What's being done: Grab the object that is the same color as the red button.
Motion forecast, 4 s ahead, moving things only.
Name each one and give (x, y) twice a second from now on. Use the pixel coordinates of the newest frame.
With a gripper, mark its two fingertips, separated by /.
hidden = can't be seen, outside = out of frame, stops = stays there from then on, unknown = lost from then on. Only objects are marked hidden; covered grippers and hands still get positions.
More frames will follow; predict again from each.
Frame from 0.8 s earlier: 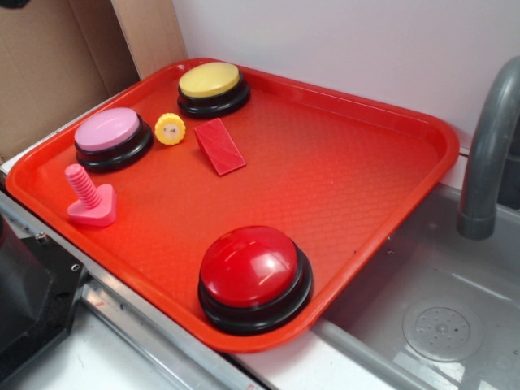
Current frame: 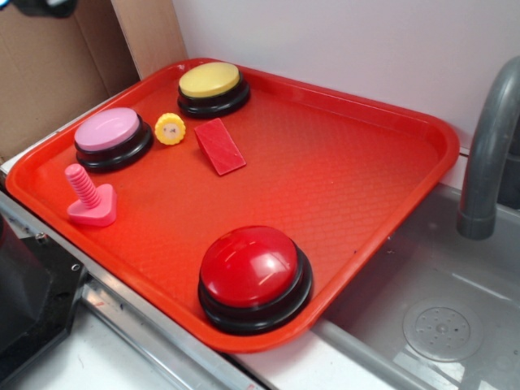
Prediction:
red wedge block: (219, 146) (219, 146) (219, 146) (219, 146) (215, 138) (209, 140) (201, 140) (192, 131) (184, 113)
robot's right gripper: (11, 9)/(66, 12) (78, 43)/(147, 35) (135, 92)/(203, 77) (168, 127)/(227, 109) (177, 148)/(233, 133) (186, 157)/(240, 141) (193, 157)/(233, 143) (179, 137)/(224, 133) (171, 122)/(213, 131)

